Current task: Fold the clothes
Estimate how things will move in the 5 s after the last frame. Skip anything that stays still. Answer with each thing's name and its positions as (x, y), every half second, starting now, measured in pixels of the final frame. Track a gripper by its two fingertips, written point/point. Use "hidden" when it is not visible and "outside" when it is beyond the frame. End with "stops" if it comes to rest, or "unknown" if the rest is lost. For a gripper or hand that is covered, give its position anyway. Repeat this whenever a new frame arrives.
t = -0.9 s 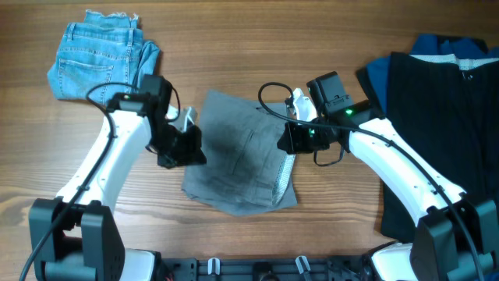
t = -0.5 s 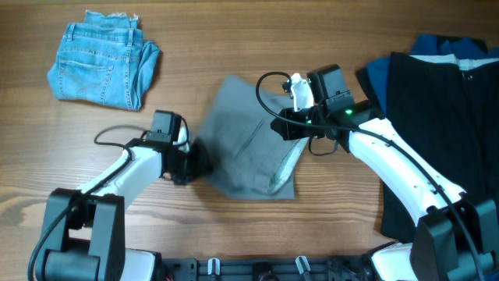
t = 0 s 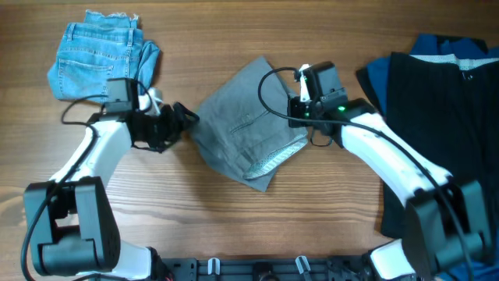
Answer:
folded grey shorts: (249, 124) (249, 124) (255, 123) (157, 52) (101, 37) (145, 24) (120, 35) (107, 47) (105, 52) stops
robot's left gripper: (182, 137)/(199, 119) (216, 166)/(239, 147) (238, 135)/(239, 135) (157, 43)/(157, 43) (85, 28)/(86, 27) outside (88, 30)/(92, 26) (85, 50)/(85, 50) (122, 48)/(122, 48) (98, 50)/(105, 48) (70, 130)/(126, 127)
robot's right gripper: (294, 109)/(296, 109) (293, 126)/(294, 126) (296, 133)/(296, 133) (298, 84)/(303, 83) (297, 79)/(302, 78) (297, 81)/(302, 80) (297, 81)/(302, 81) (297, 81)/(303, 80) (297, 83)/(304, 82) (317, 70)/(323, 69) (386, 140)/(444, 124)

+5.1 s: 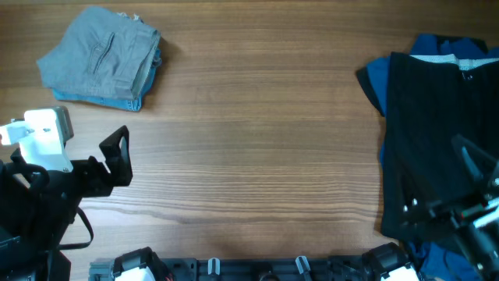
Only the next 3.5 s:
robot's left gripper: (69, 132)/(126, 129) (69, 132)/(125, 129) (69, 132)/(125, 129) (69, 132)/(125, 129) (69, 132)/(125, 129) (102, 141)/(157, 150) (143, 141)/(186, 154) (152, 146)/(192, 159)
robot's right gripper: (395, 155)/(454, 137) (382, 190)/(437, 178) (368, 151)/(417, 149) (357, 141)/(400, 141) stops

